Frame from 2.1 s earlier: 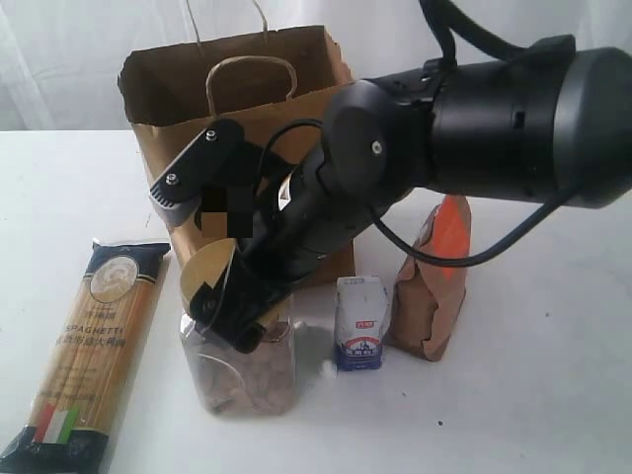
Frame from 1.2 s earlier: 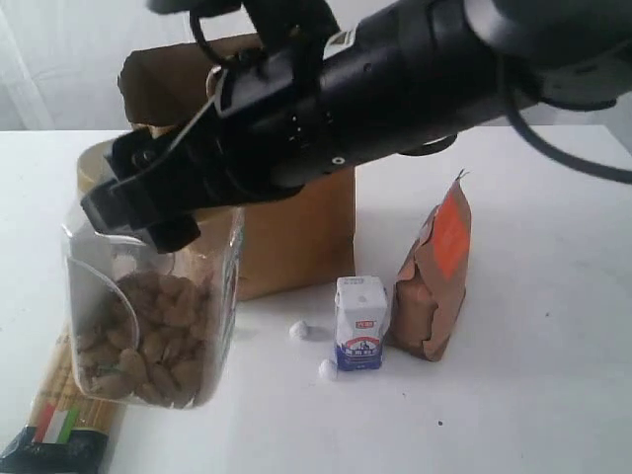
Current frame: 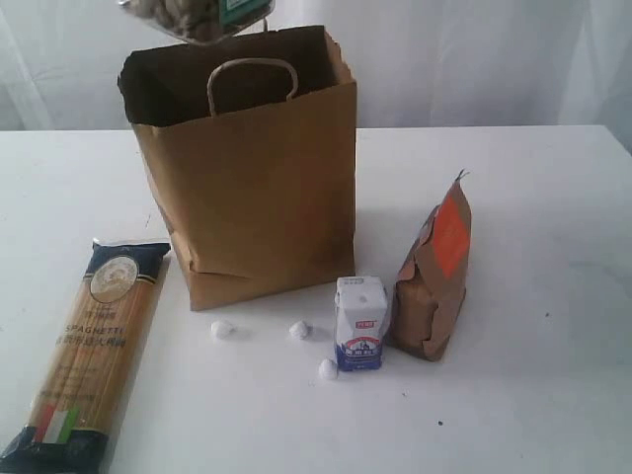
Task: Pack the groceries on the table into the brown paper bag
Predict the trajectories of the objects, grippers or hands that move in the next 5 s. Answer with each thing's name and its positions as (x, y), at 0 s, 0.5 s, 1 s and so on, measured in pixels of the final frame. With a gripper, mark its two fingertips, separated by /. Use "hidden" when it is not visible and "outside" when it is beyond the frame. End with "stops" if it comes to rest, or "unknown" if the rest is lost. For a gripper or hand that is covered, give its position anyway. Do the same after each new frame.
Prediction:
clear jar of nuts with gold lid: (197, 14) (212, 55) (218, 105) (225, 134) (231, 135) (234, 135) (236, 135) (239, 135) (249, 136) (256, 136) (258, 136)
robot's right gripper: outside outside (140, 37)/(233, 4) (163, 59)/(254, 37) (190, 70)/(279, 54) (198, 70)/(288, 57) (186, 72)/(279, 59) (190, 96)/(284, 73) (223, 54)/(324, 34) (245, 42)/(348, 24) outside

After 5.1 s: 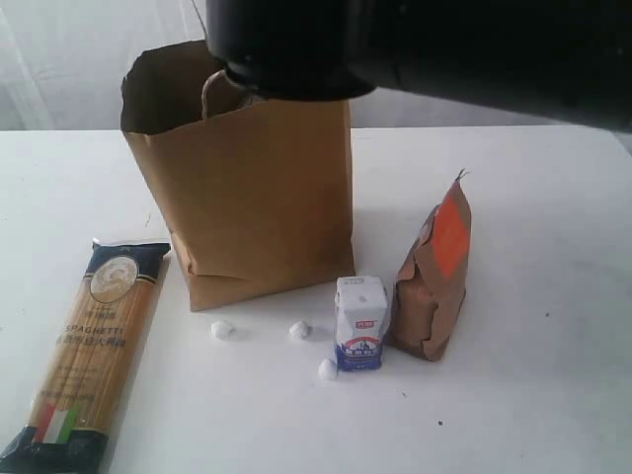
robot's right gripper: outside outside outside outside outside outside (557, 108)/(557, 107) (443, 192)/(518, 183) (391, 200)/(464, 207) (382, 177)/(453, 184) (397, 199)/(467, 199)

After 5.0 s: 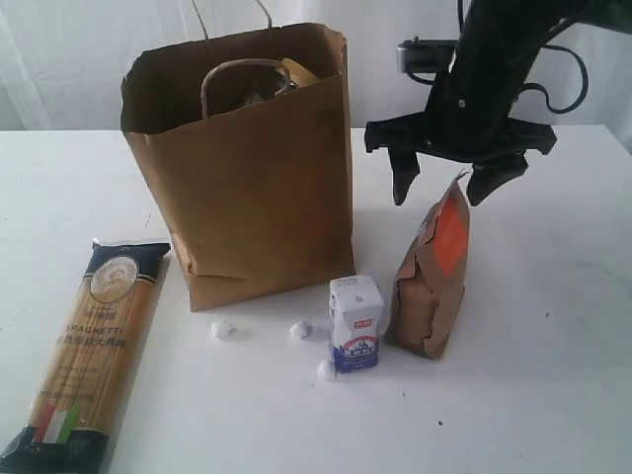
brown pouch with orange label: (432, 276) (432, 272) (476, 208) (495, 70) hidden hidden (208, 51) (217, 76) (210, 96) (211, 100) (213, 103)
robot's right gripper: (397, 199)/(467, 199) (420, 220)/(437, 220) (481, 158)/(483, 157) (527, 5)/(529, 5) outside outside outside (215, 14)/(216, 14) (207, 52)/(208, 52) (212, 75)/(235, 76) (197, 73)/(252, 73)

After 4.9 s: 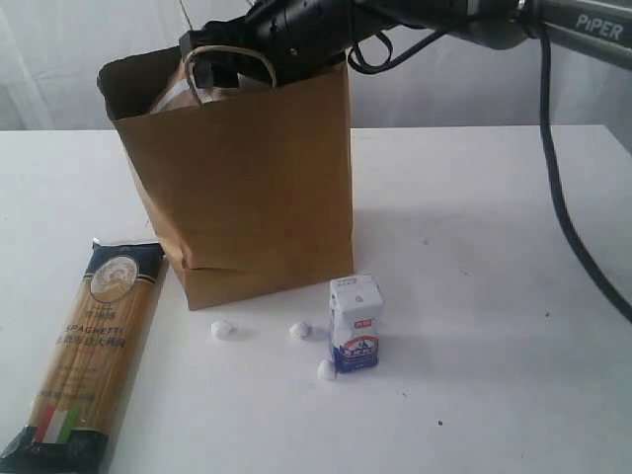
robot's left gripper: outside outside outside outside outside outside outside outside outside outside outside/(2, 284)
robot's right gripper: (198, 78)/(251, 78) outside (454, 3)/outside outside (598, 237)/(598, 237) outside outside outside outside stops

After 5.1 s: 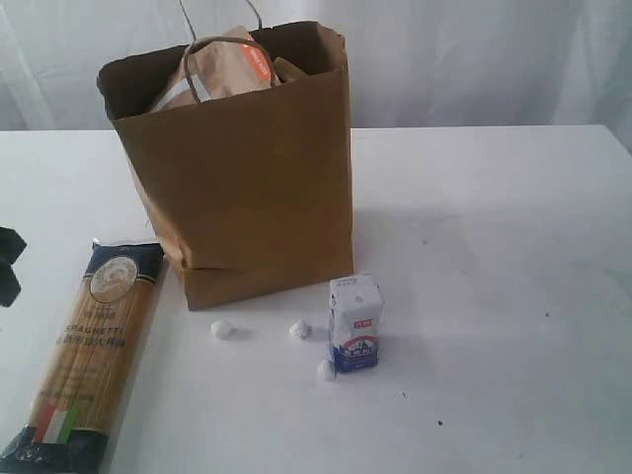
spaghetti packet: (92, 357) (92, 357) (92, 357) (92, 357) (92, 357) (92, 357) (92, 359) (69, 361) (31, 343) (17, 293) (5, 209)
robot's left gripper: outside/(22, 289) outside/(42, 307) (30, 275)/(116, 259) (52, 257)/(135, 262) (77, 276)/(156, 282) (82, 276)/(160, 280) (83, 277)/(159, 280) (96, 299)/(137, 299) (50, 279)/(82, 286) (6, 233)/(40, 242) outside

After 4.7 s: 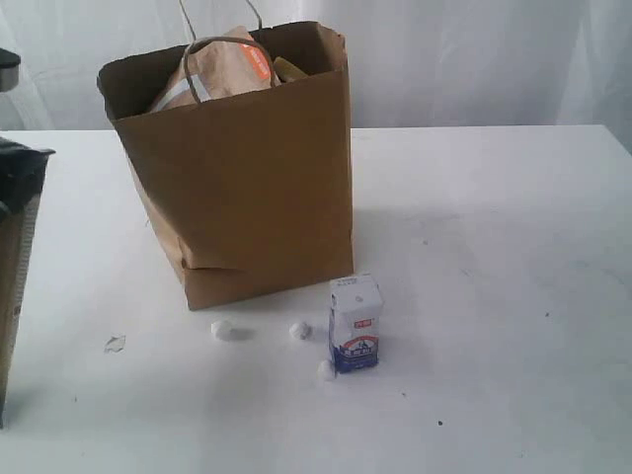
brown pouch with orange label: (214, 103) (214, 103) (217, 104) (216, 109) (216, 109) (216, 109) (219, 114) (221, 119) (223, 124) (220, 128) (218, 131)
spaghetti packet: (10, 272) (1, 168) (102, 44) (143, 30) (233, 28) (283, 35) (282, 36) (280, 37) (278, 38) stops
robot's left gripper: outside/(7, 218) outside outside outside outside outside outside outside outside outside outside

